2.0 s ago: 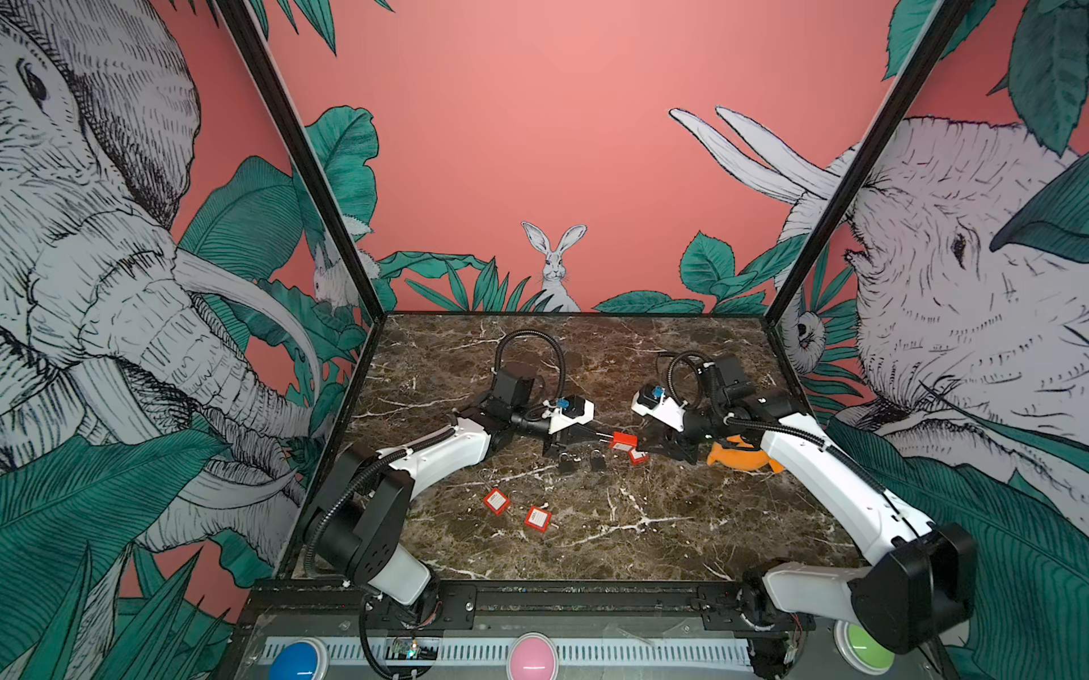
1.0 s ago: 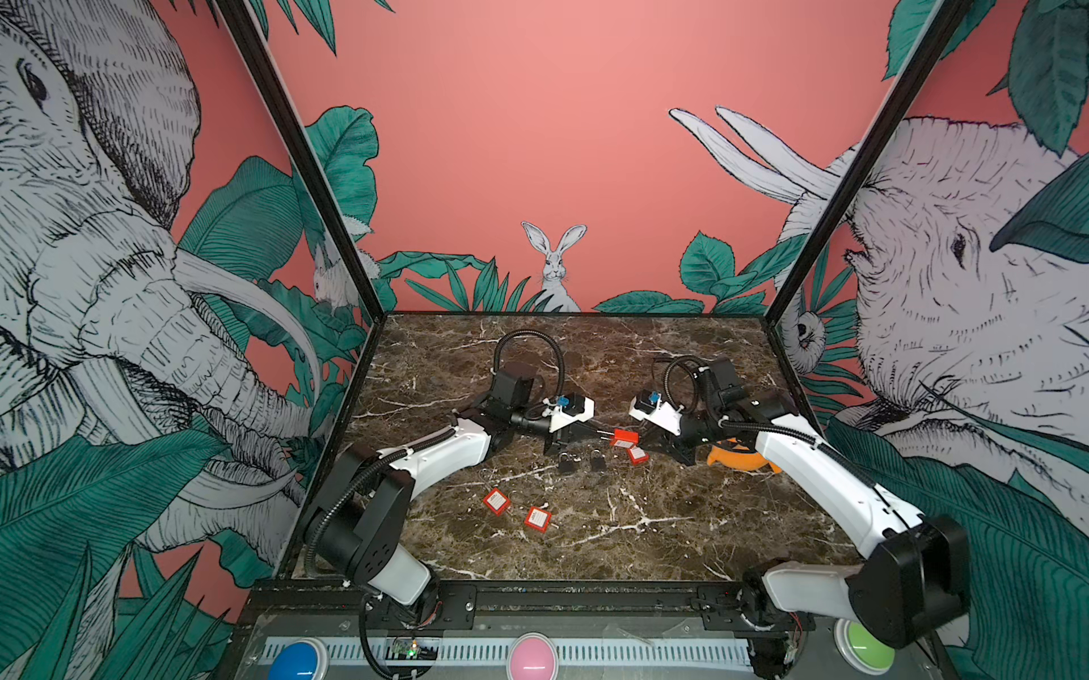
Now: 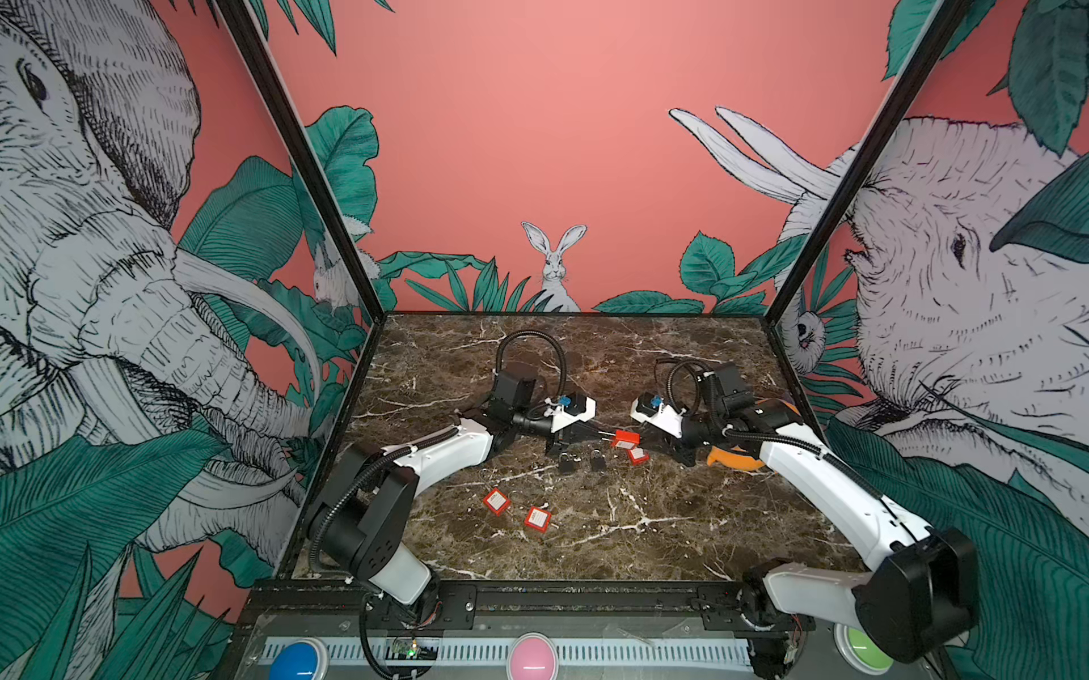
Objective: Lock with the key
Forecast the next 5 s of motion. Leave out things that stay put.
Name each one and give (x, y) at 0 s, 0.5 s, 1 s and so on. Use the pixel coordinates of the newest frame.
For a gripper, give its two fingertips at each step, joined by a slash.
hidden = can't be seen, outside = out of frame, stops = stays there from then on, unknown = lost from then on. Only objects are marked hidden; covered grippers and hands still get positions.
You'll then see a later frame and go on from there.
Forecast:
red padlock with key: (623, 439) (624, 440) (624, 441) (623, 444) (626, 447) (621, 446) (626, 439) (637, 469) (640, 501) (645, 508) (647, 507)
robot's left gripper: (602, 436)/(602, 436) (602, 436)/(602, 437) (603, 437)/(603, 437) (602, 438)/(602, 438) (602, 441)/(602, 441) (598, 441)/(598, 442) (602, 431)/(602, 432) (624, 456)/(623, 456) (632, 486)/(632, 486) stops
robot's right gripper: (639, 446)/(641, 438) (640, 448)/(640, 446) (637, 450)/(638, 442) (639, 450)/(639, 450) (643, 452)/(643, 452) (652, 458)/(652, 458) (670, 449)/(670, 448) (704, 428)/(704, 428) (715, 442)/(715, 442) (711, 445)/(711, 445) (702, 447)/(703, 447)

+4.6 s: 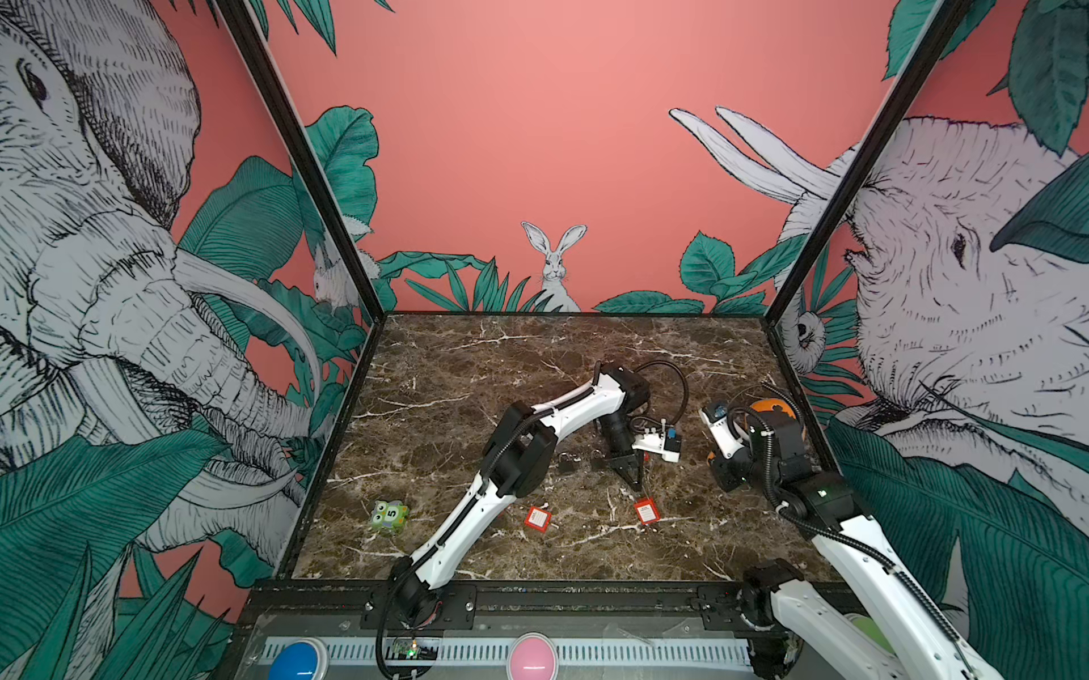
robot's left gripper: (639, 491)/(639, 492) (640, 486)/(640, 488) (644, 477)/(643, 485) (630, 437)/(631, 449) (587, 410)/(590, 422) (584, 407)/(588, 420) (582, 408)/(586, 421) (559, 387)/(567, 399) (511, 373)/(525, 383) (500, 371)/(516, 381) (497, 378)/(513, 388)
robot's right gripper: (710, 445)/(710, 445) (702, 445)/(702, 445) (699, 447)/(699, 447) (702, 438)/(702, 438) (660, 460)/(660, 460) (659, 488)/(659, 488) (660, 493)/(670, 491) (636, 464)/(650, 456) (544, 507)/(550, 489) (534, 513)/(538, 492) (538, 524)/(541, 501)

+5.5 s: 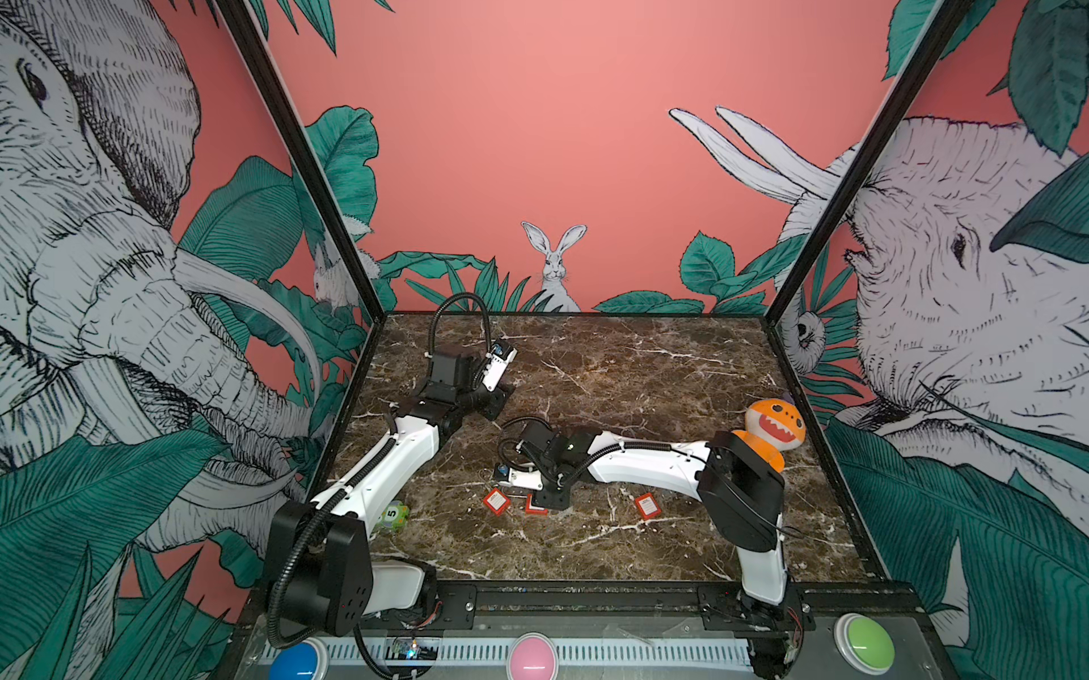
red padlock with key: (536, 503) (539, 500) (534, 501) (541, 500) (597, 460) (610, 459) (609, 457) (610, 456) (615, 456) (624, 449) (621, 449)
robot's left gripper: (497, 379)/(512, 389) (497, 382)/(512, 392) (497, 380)/(512, 390) (499, 379)/(514, 388) (536, 401)/(542, 416) (577, 433)/(575, 452) (582, 440)/(581, 456) (582, 445)/(582, 446) (586, 449)/(586, 449) stops
robot's right gripper: (540, 503)/(543, 480) (543, 511)/(542, 486) (542, 516)/(540, 492) (543, 507)/(542, 492) (596, 471)/(597, 455) (611, 470)/(611, 454) (609, 468)/(610, 452) (610, 465)/(611, 449) (617, 470)/(620, 439) (623, 466)/(627, 436) (621, 461)/(623, 444)

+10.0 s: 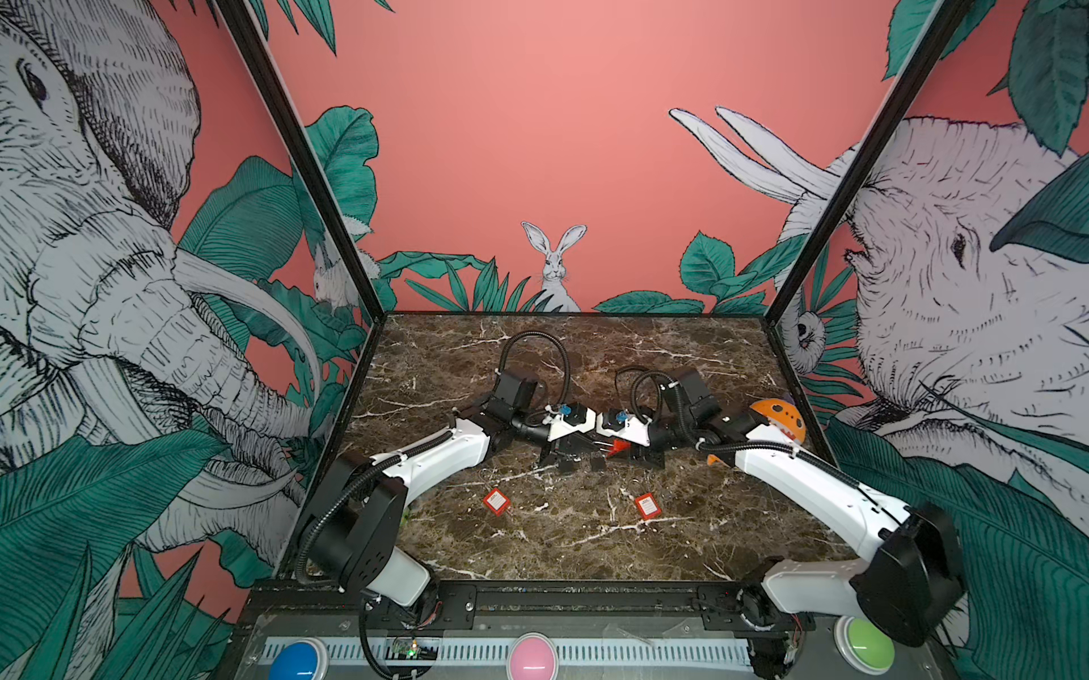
red padlock with key: (618, 444) (618, 442) (621, 445) (622, 447) (624, 448) (617, 443) (613, 450) (597, 498) (596, 515) stops
robot's left gripper: (597, 447)/(597, 448) (594, 440)/(594, 441) (598, 445)/(597, 445) (597, 444)/(597, 445) (597, 446)/(597, 446) (593, 441)/(593, 441) (590, 441)/(590, 441) (577, 485)/(576, 485) (580, 503)/(579, 504) stops
robot's right gripper: (608, 458)/(609, 435) (640, 449)/(644, 422) (637, 460)/(640, 446) (637, 457)/(638, 454) (638, 456)/(638, 456) (655, 460)/(655, 460) (666, 465)/(666, 465) (674, 446)/(674, 446) (658, 467)/(658, 467) (651, 487)/(651, 487) (650, 491)/(650, 491)

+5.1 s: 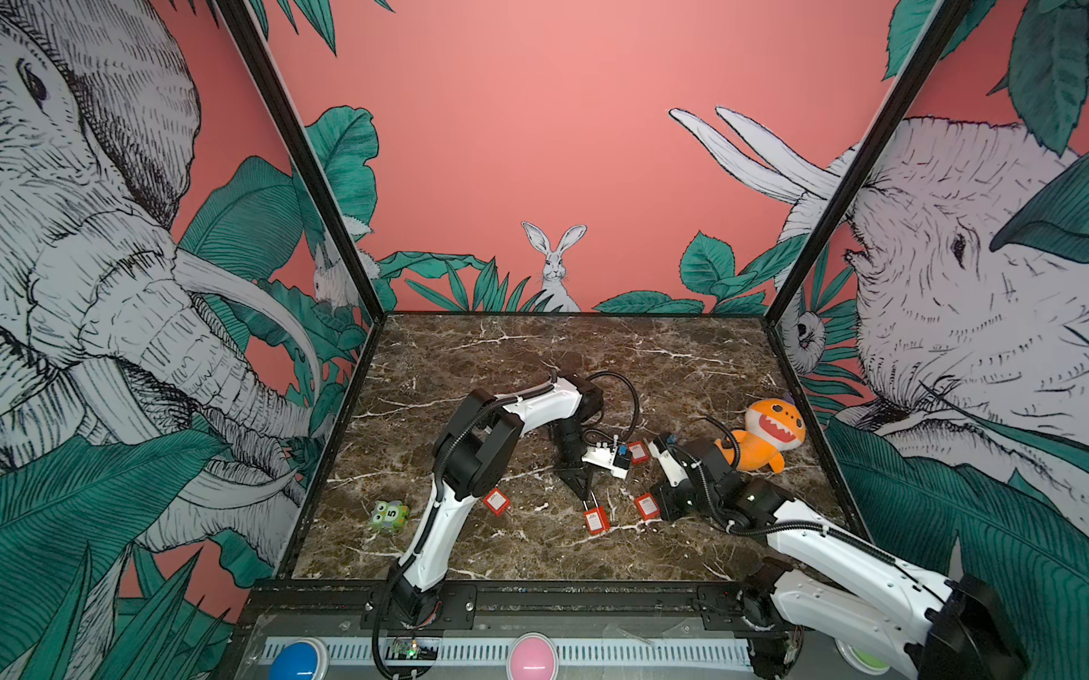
robot's left gripper: (586, 498)/(585, 501) (591, 491)/(588, 499) (593, 452)/(590, 466) (555, 404)/(562, 423) (537, 382)/(553, 403) (521, 377)/(550, 406) (465, 374)/(505, 381) (427, 382)/(469, 375) stops
robot's right gripper: (650, 491)/(650, 491) (646, 490)/(646, 490) (639, 498)/(639, 498) (624, 511)/(624, 511) (616, 510)/(616, 510) (611, 498)/(622, 491) (563, 475)/(573, 462) (500, 490)/(506, 473) (495, 507)/(500, 488) (501, 496)/(506, 477) (502, 485)/(507, 464)

